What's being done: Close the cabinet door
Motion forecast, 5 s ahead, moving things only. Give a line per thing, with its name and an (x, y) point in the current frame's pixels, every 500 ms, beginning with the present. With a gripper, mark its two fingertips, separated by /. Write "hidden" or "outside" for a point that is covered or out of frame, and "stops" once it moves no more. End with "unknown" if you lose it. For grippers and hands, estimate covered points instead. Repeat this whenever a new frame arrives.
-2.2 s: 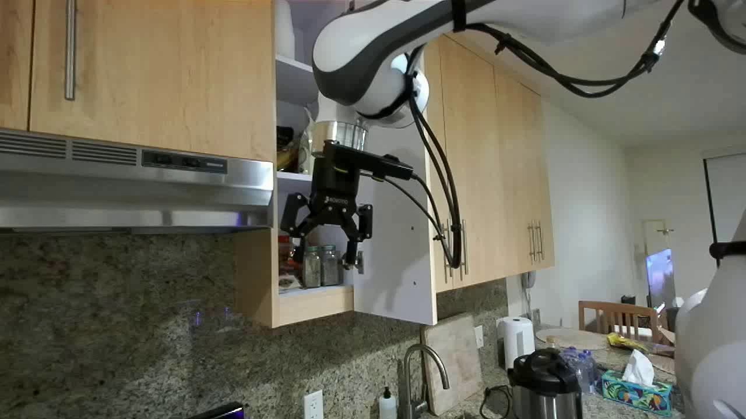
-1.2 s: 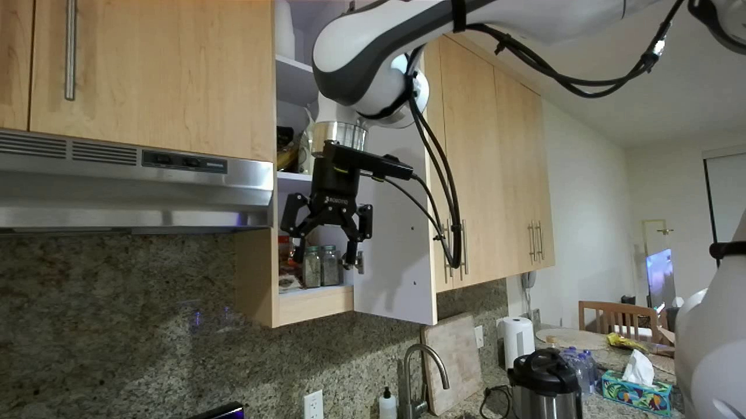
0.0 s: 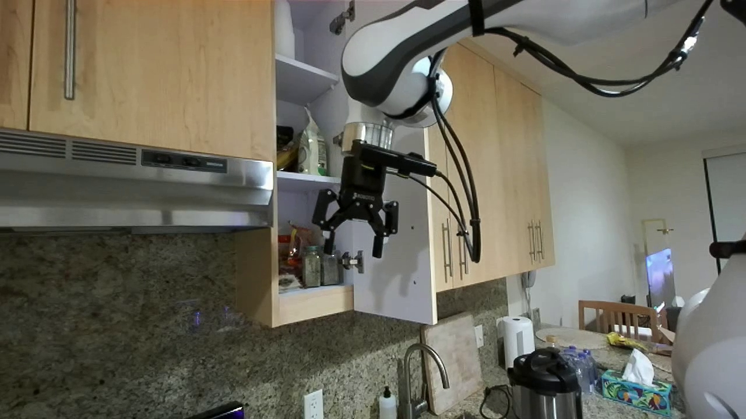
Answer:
light wood cabinet door with metal handle: (388, 161) (388, 161) (388, 161) (388, 161) (388, 161) (382, 162) (372, 163) (358, 164) (339, 165) (330, 165) (326, 164)
gripper: (376, 257)/(331, 255) (434, 238)/(393, 235) (486, 211)/(448, 207) (494, 196)/(458, 188) (469, 181)/(437, 171) (465, 181)/(433, 173) (441, 169)/(410, 156) (394, 170)/(362, 154) (348, 171)/(313, 155) (320, 171)/(285, 155) (312, 161)/(276, 145)

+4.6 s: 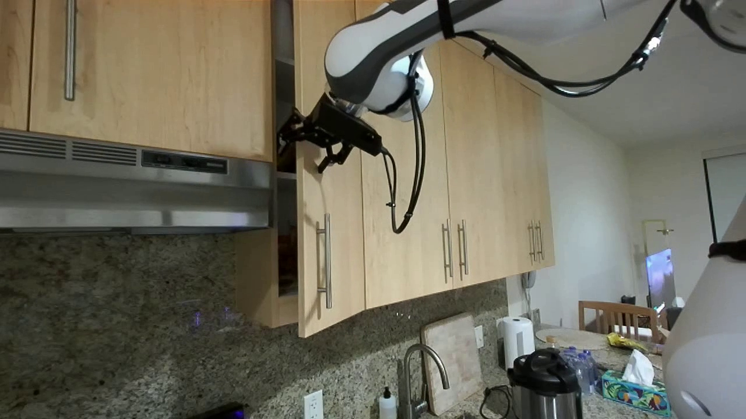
gripper: (318, 170)/(282, 155) (310, 159)/(275, 142) (304, 158)/(268, 142) (299, 157)/(264, 141) (295, 156)/(261, 140) (295, 159)/(260, 144) (297, 166)/(260, 152) (319, 172)/(282, 161) (349, 189)/(312, 181) (376, 217)/(337, 210) (407, 241)/(369, 237)

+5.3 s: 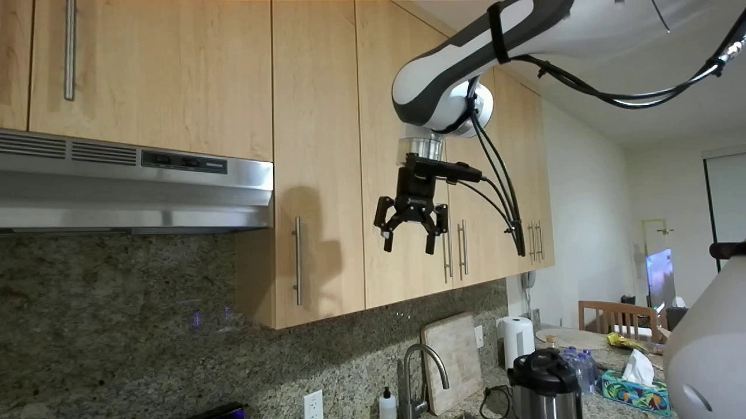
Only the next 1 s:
gripper: (428, 254)/(390, 252) (457, 268)/(424, 275) (471, 278)/(446, 290)

